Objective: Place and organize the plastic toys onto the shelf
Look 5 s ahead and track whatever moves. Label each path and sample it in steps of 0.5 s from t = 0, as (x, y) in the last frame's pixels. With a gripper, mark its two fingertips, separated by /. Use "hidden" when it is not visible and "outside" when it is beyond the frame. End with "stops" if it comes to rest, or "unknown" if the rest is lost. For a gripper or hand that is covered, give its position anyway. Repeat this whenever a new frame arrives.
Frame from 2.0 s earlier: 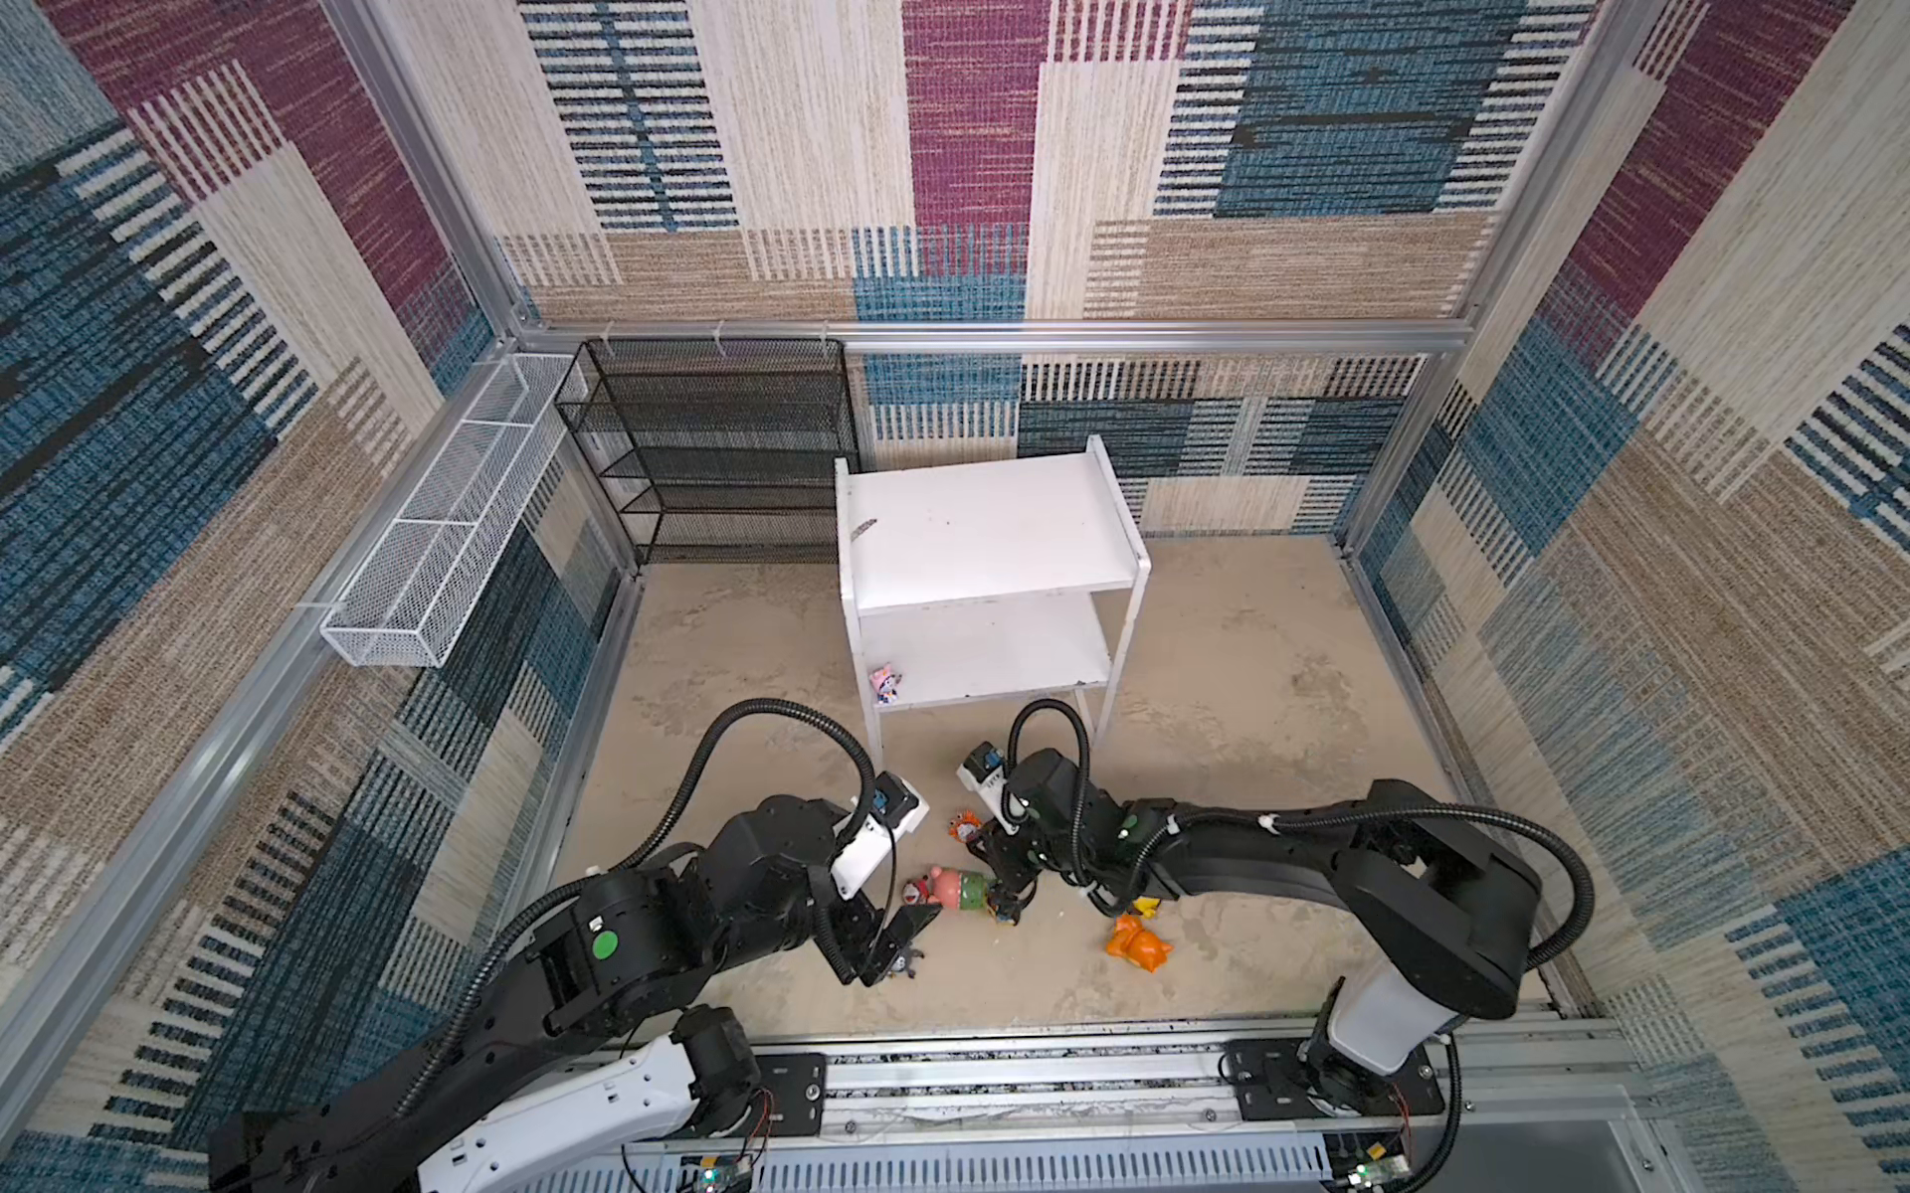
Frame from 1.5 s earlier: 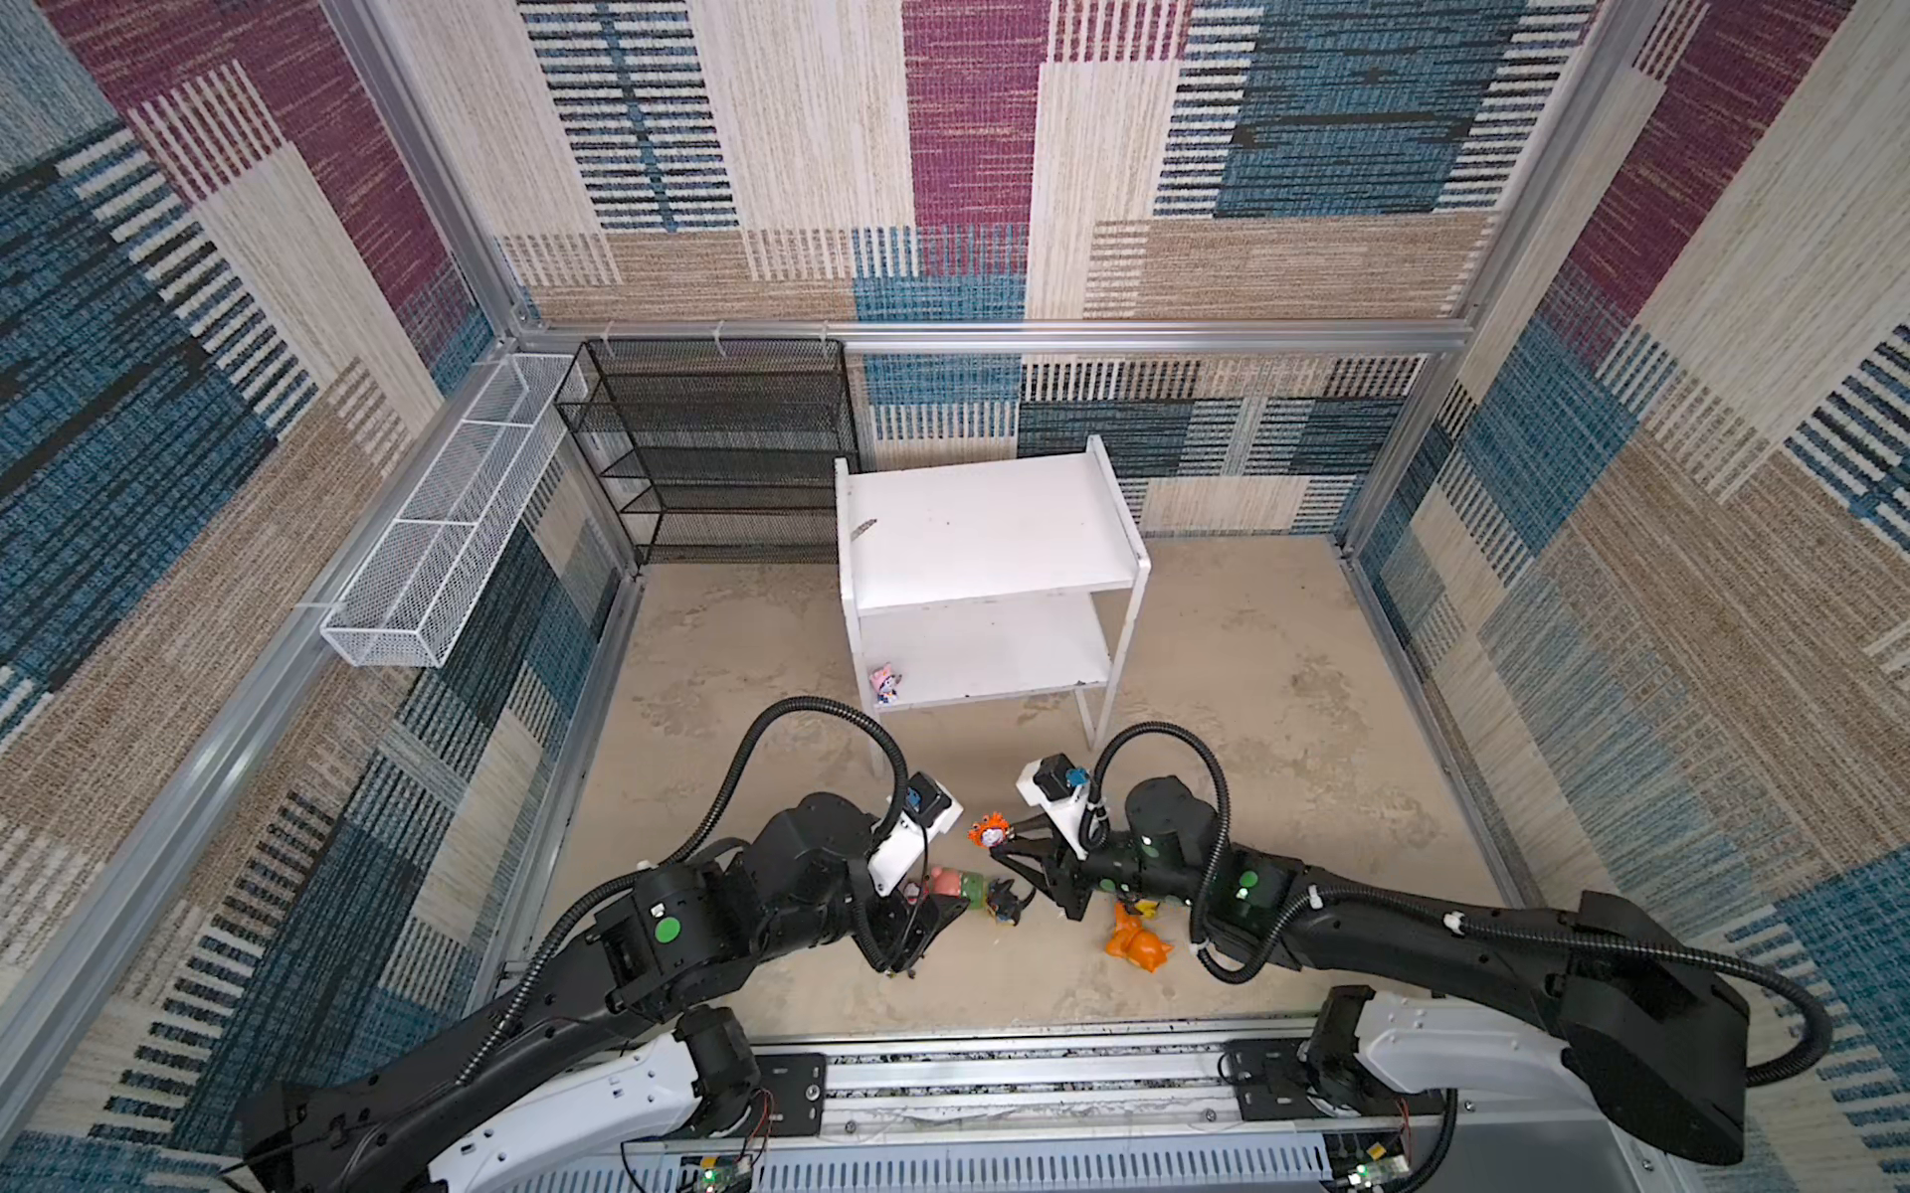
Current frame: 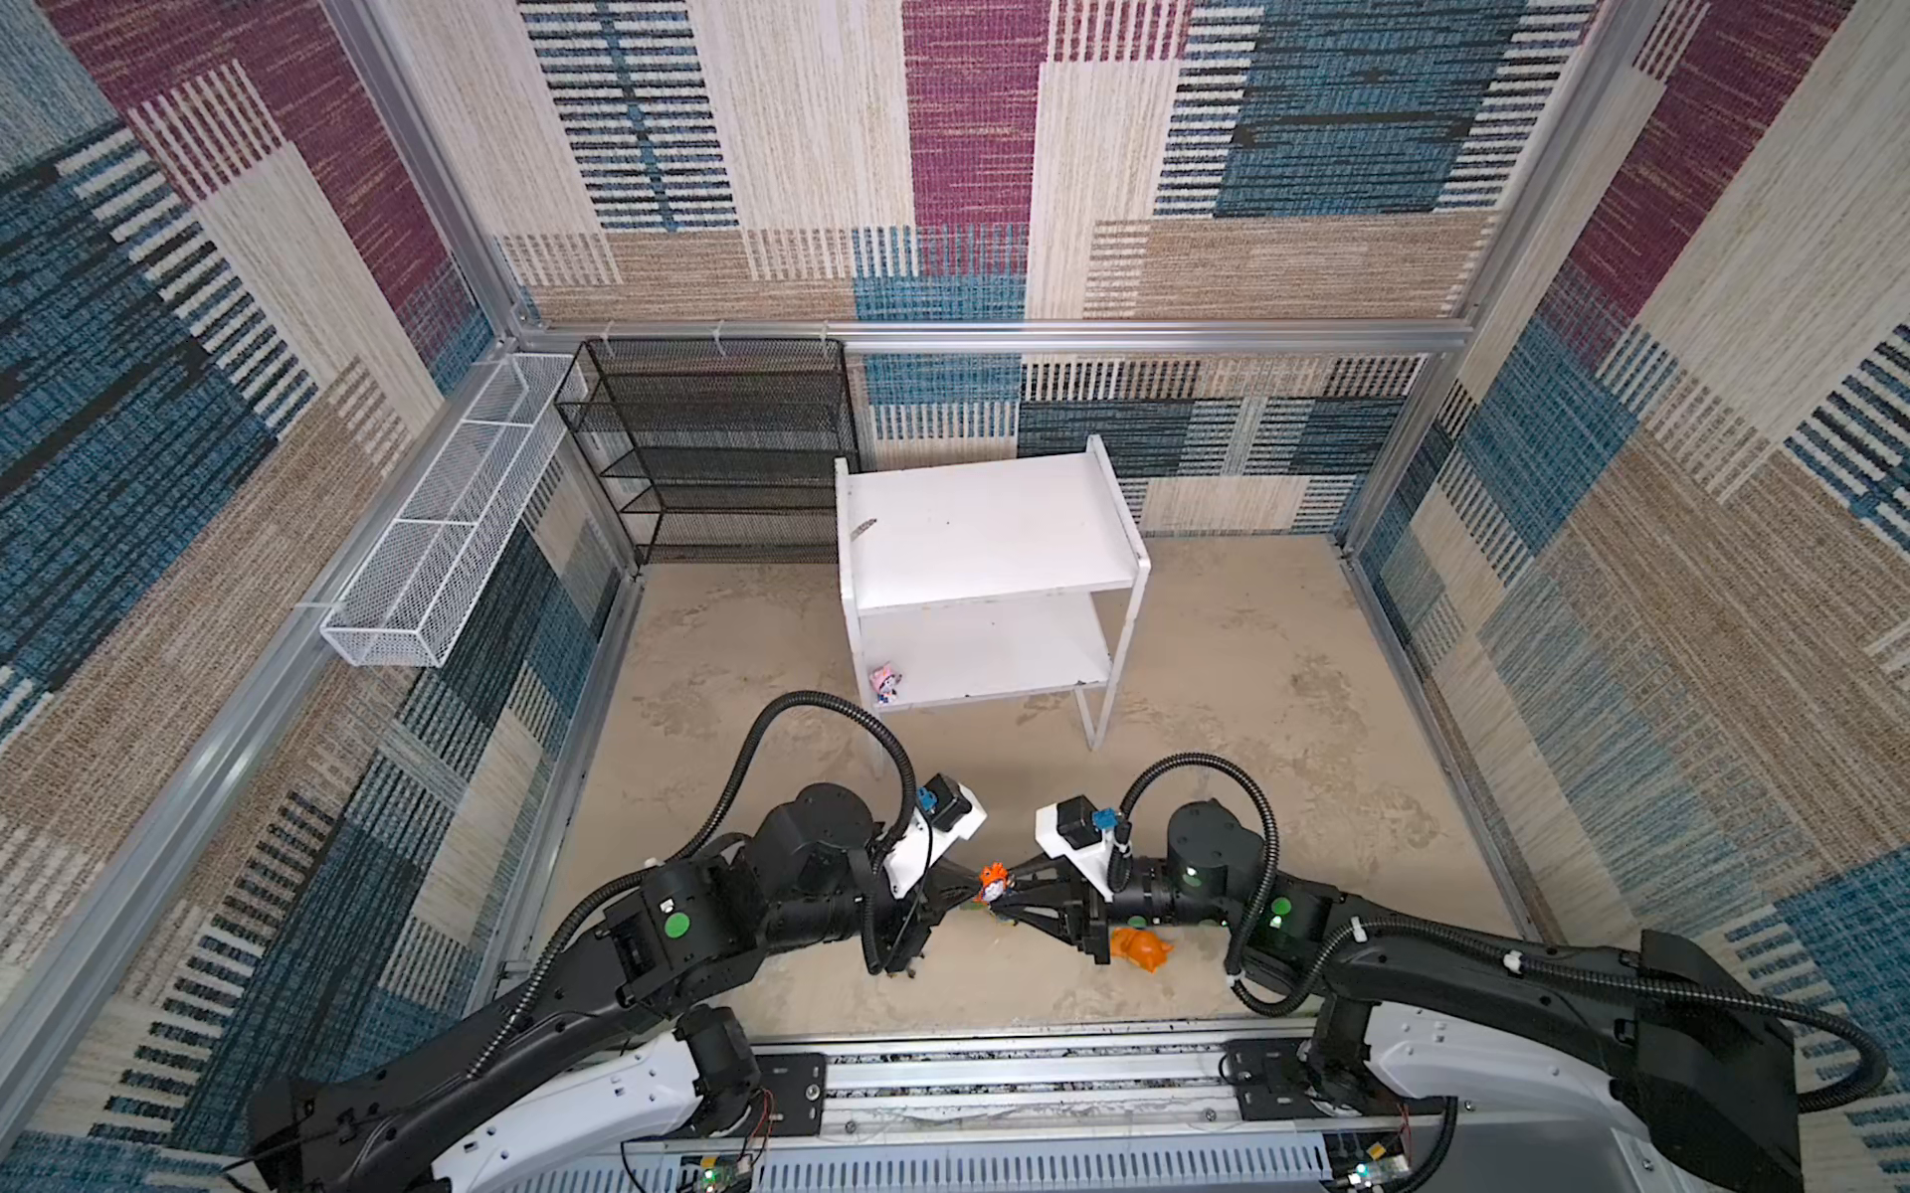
orange-haired figurine: (997, 883) (997, 895) (989, 911) (984, 919) (983, 907) (981, 840) (961, 746) (952, 696) (945, 672) stops
robot's left gripper: (976, 884)/(979, 890) (979, 891)/(980, 894) (971, 912)/(972, 916) (967, 922)/(968, 926) (964, 920)/(965, 925) (908, 850)/(952, 945) (858, 824)/(918, 908) (843, 809)/(909, 889) (825, 751)/(907, 814) stops
robot's right gripper: (992, 906)/(993, 887) (993, 932)/(995, 873) (982, 945)/(978, 887) (972, 944)/(966, 906) (966, 943)/(962, 914) (969, 859)/(970, 832) (948, 762)/(953, 737) (936, 701)/(944, 678) (932, 682)/(940, 661) stops

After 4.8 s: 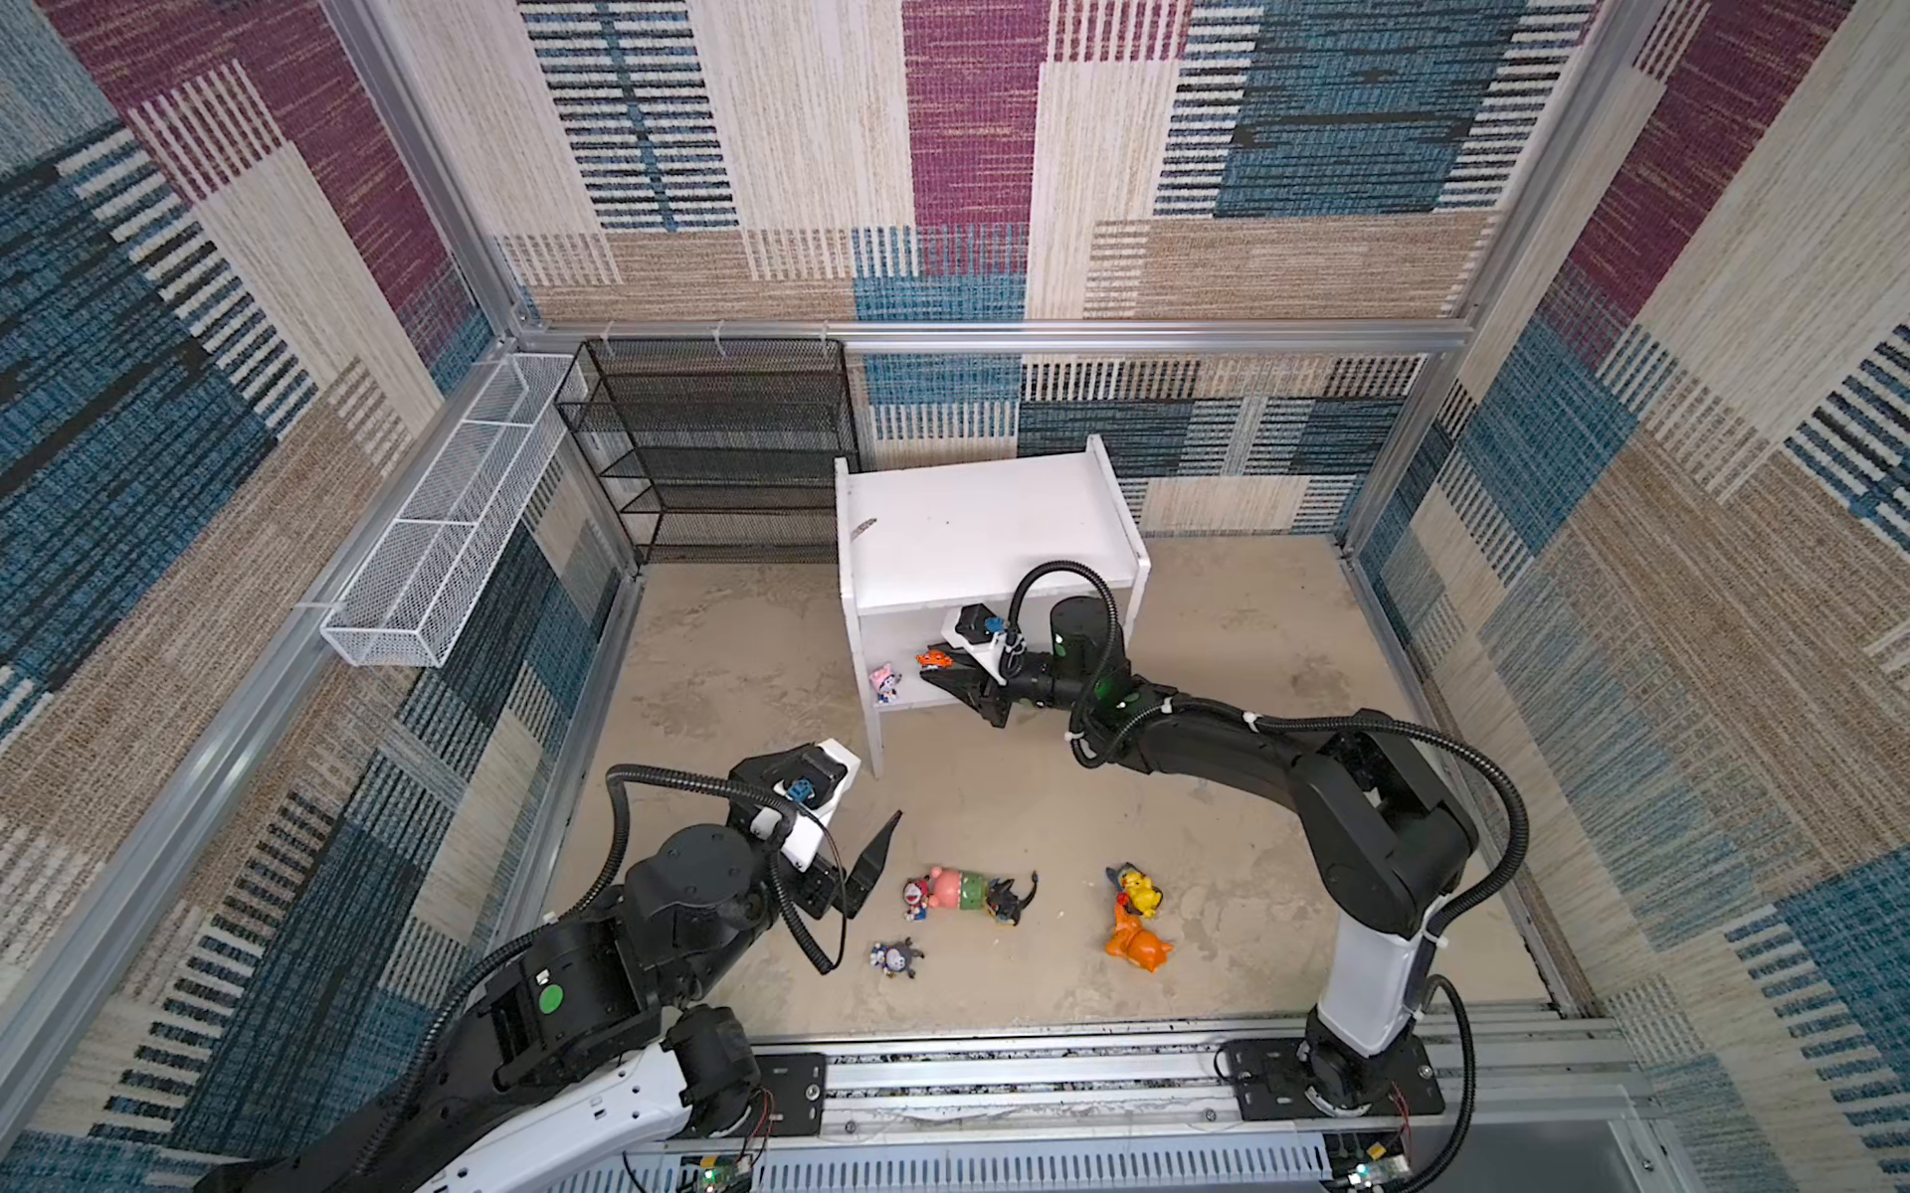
robot's right gripper: (925, 670)/(933, 650) (927, 667)/(934, 648) (927, 671)/(934, 651) (930, 674)/(939, 648) (934, 677)/(945, 645) (946, 676)/(959, 644) (949, 672)/(962, 640) (950, 667)/(964, 636) (953, 664)/(967, 633) (954, 664)/(967, 633) (963, 682)/(976, 649)

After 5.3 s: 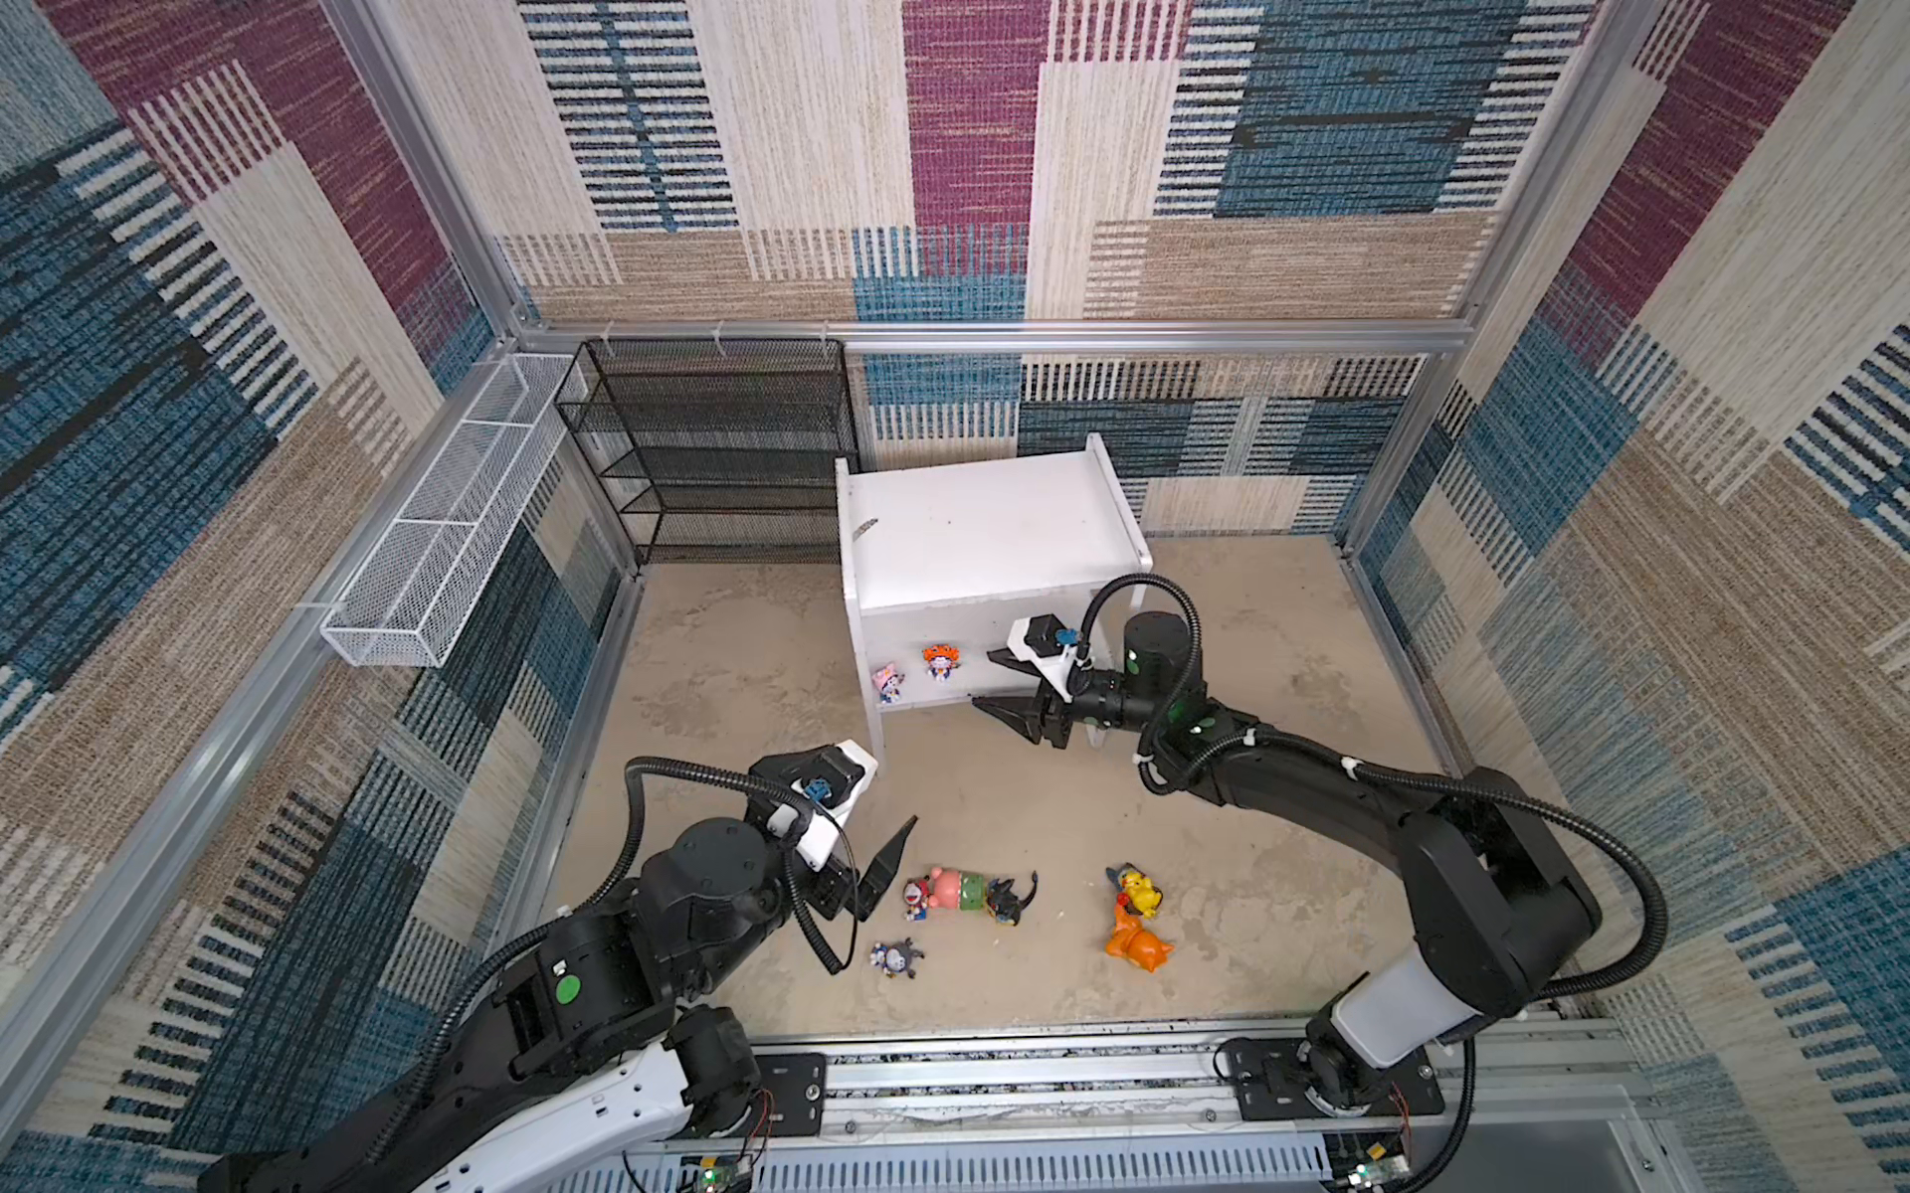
dark figurine with red bow: (916, 898) (916, 898) (916, 898) (915, 896) (913, 892) (910, 891) (909, 885) (921, 881) (952, 874) (987, 879) (999, 906)
black animal toy: (1012, 898) (1012, 898) hidden hidden hidden hidden hidden hidden hidden (1003, 850) (1003, 850)
robot's left gripper: (831, 752)/(912, 819) (752, 779)/(845, 820) (745, 787)/(838, 825) (751, 789)/(843, 829) (747, 790)/(839, 830) (744, 790)/(837, 830) (744, 791)/(837, 831) (748, 792)/(839, 833) (843, 820)/(908, 883) (927, 864)/(964, 936) (961, 897)/(977, 945)
robot's right gripper: (974, 700)/(988, 658) (956, 905)/(959, 856) (941, 989)/(946, 957) (928, 934)/(942, 907) (905, 908)/(922, 886) (912, 918)/(931, 895) (902, 906)/(919, 887) (918, 910)/(930, 895) (939, 881)/(950, 865) (989, 896)/(996, 875) (996, 926)/(999, 901)

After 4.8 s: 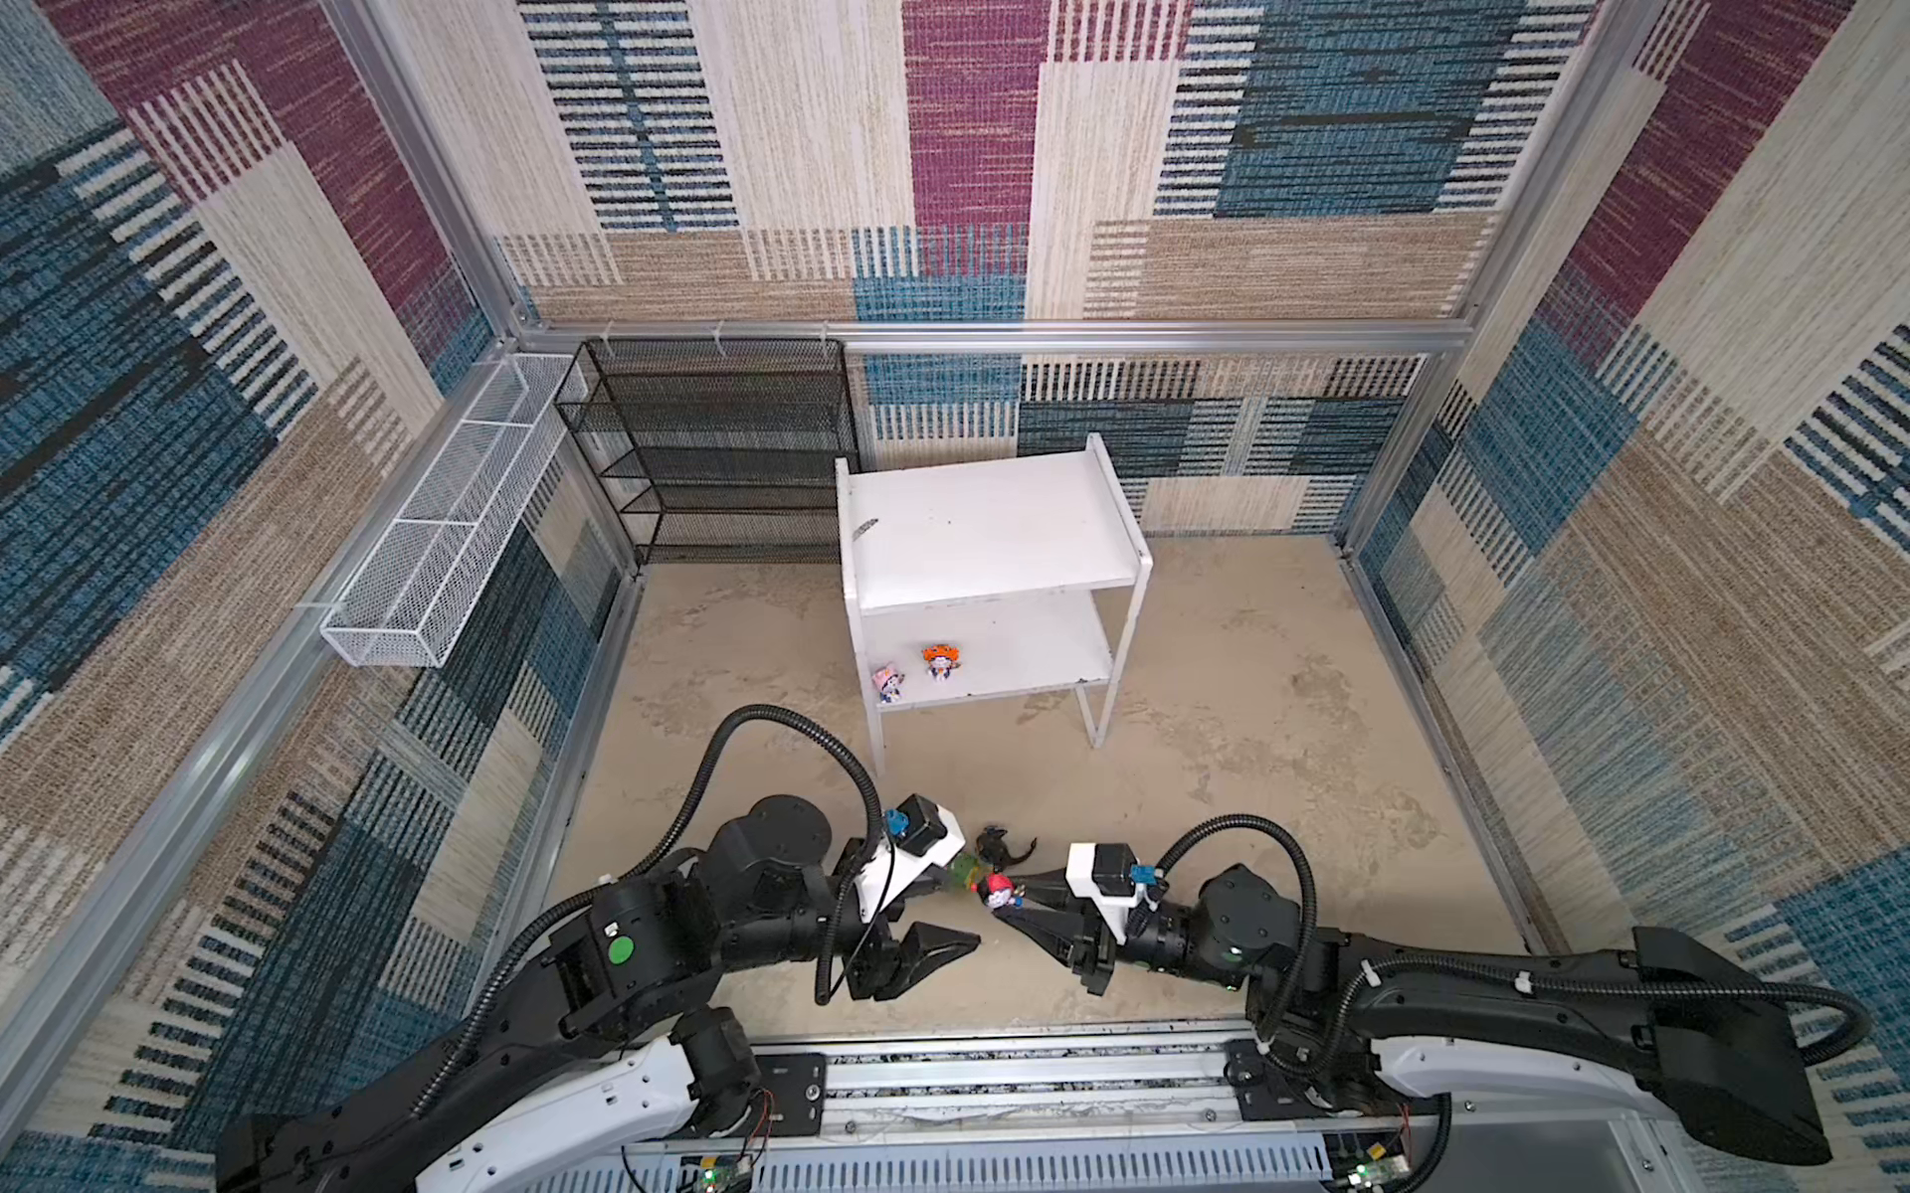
dark figurine with red bow: (1000, 895) (997, 923) (997, 927) (997, 928) (996, 931) (994, 935) (994, 941) (994, 943) (995, 924) (999, 856) (1007, 750)
robot's left gripper: (952, 883)/(976, 943) (969, 917)/(976, 943) (976, 927)/(977, 935) (975, 929)/(976, 933) (979, 929)/(980, 933) (974, 937)/(974, 941) (973, 945)/(974, 949) (973, 945)/(973, 949) (971, 936)/(971, 940) (935, 876)/(957, 965) (921, 856)/(952, 955)
robot's right gripper: (996, 911)/(1001, 887) (996, 940)/(998, 915) (995, 945)/(996, 919) (992, 944)/(993, 917) (985, 950)/(986, 913) (989, 953)/(991, 904) (984, 968)/(979, 918) (984, 968)/(978, 928) (981, 955)/(976, 922) (985, 869)/(989, 840) (990, 750)/(999, 728)

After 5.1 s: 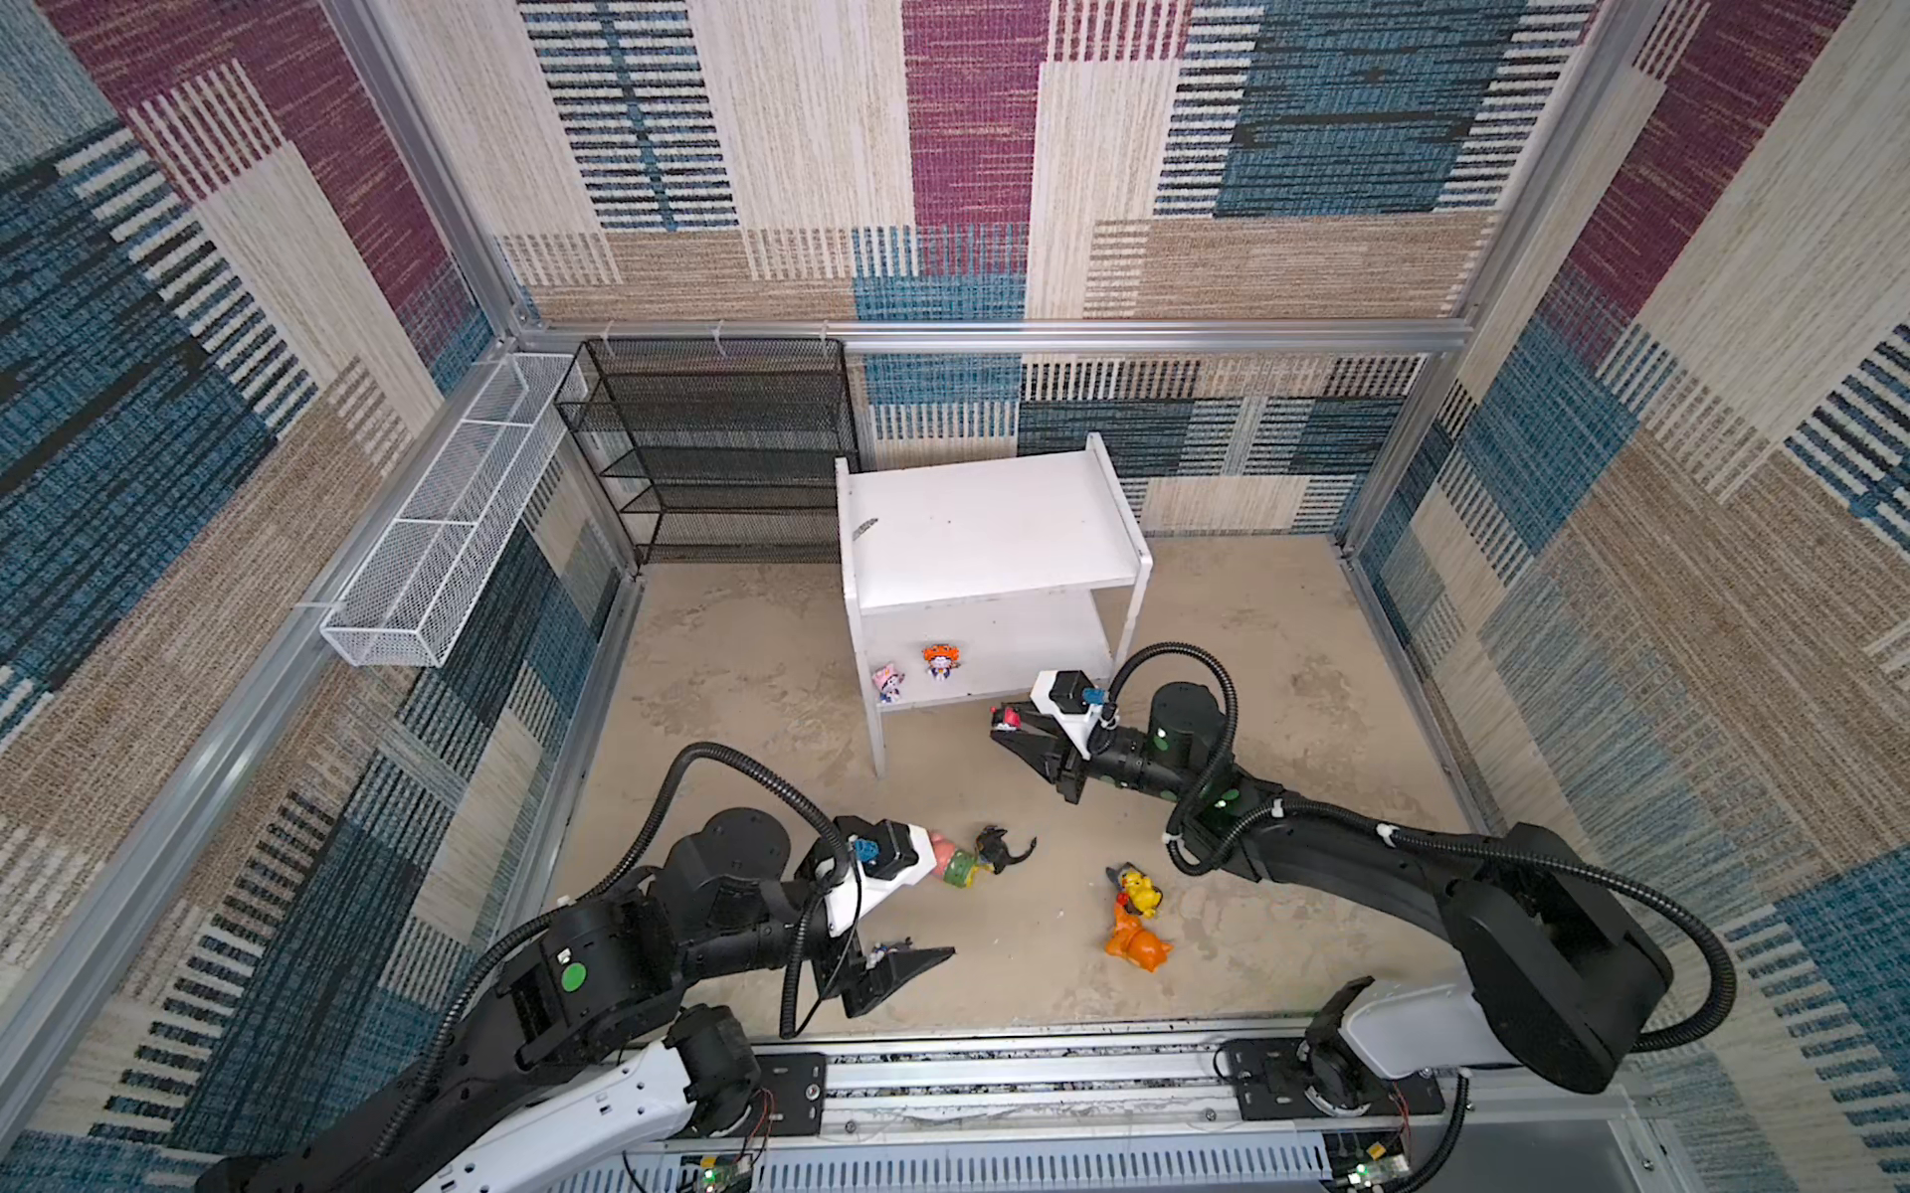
dark figurine with red bow: (1009, 722) (1003, 688) (1000, 666) stops
robot's left gripper: (918, 853)/(950, 952) (915, 850)/(948, 950) (914, 847)/(948, 945) (913, 833)/(953, 932) (879, 791)/(937, 877) (844, 770)/(914, 846) (842, 769)/(913, 844) (844, 771)/(914, 848) (846, 770)/(915, 846) (821, 784)/(898, 843) (792, 786)/(874, 840)
robot's right gripper: (993, 734)/(1002, 711) (986, 697)/(995, 675) (986, 674)/(996, 653) (987, 670)/(997, 650) (987, 669)/(998, 650) (985, 664)/(996, 644) (984, 664)/(998, 640) (985, 664)/(1001, 636) (993, 683)/(1015, 641) (959, 853)/(969, 794) (931, 1003)/(936, 952)

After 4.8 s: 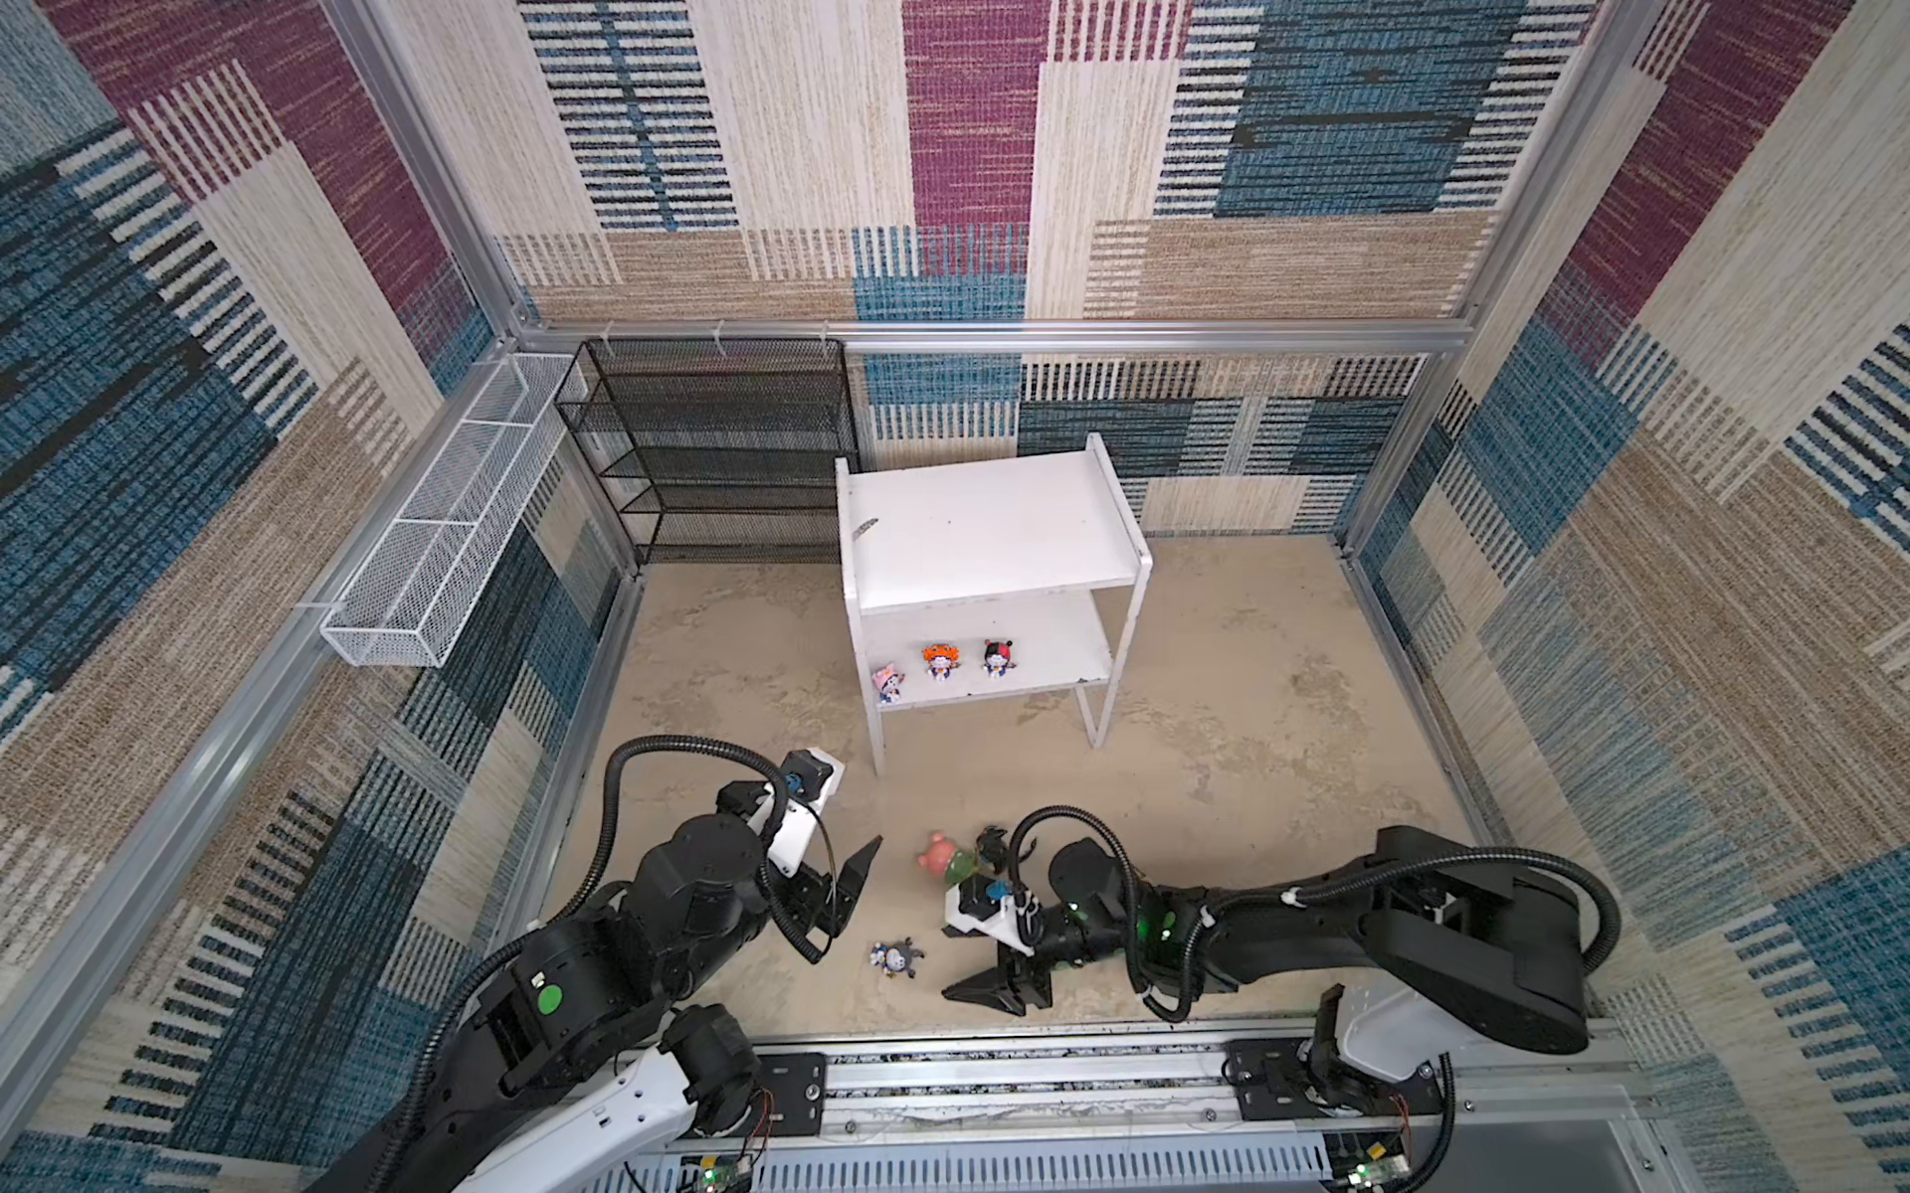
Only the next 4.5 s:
small grey figurine: (895, 957) (883, 957) (877, 953) (870, 949) (868, 953) (865, 953) (863, 954) (861, 957) (869, 957) (930, 923)
robot's left gripper: (796, 785)/(877, 841) (784, 786)/(868, 840) (783, 787)/(866, 842) (784, 789)/(866, 845) (779, 790)/(862, 846) (777, 791)/(860, 847) (782, 792)/(864, 851) (782, 792)/(864, 850) (782, 792)/(864, 850) (850, 818)/(909, 892)
robot's right gripper: (945, 992)/(948, 935) (910, 977)/(916, 953) (890, 921)/(898, 900) (872, 886)/(889, 852) (869, 958)/(891, 923) (850, 971)/(866, 944) (859, 980)/(882, 941) (851, 992)/(870, 956) (859, 984)/(871, 963) (919, 949)/(926, 925)

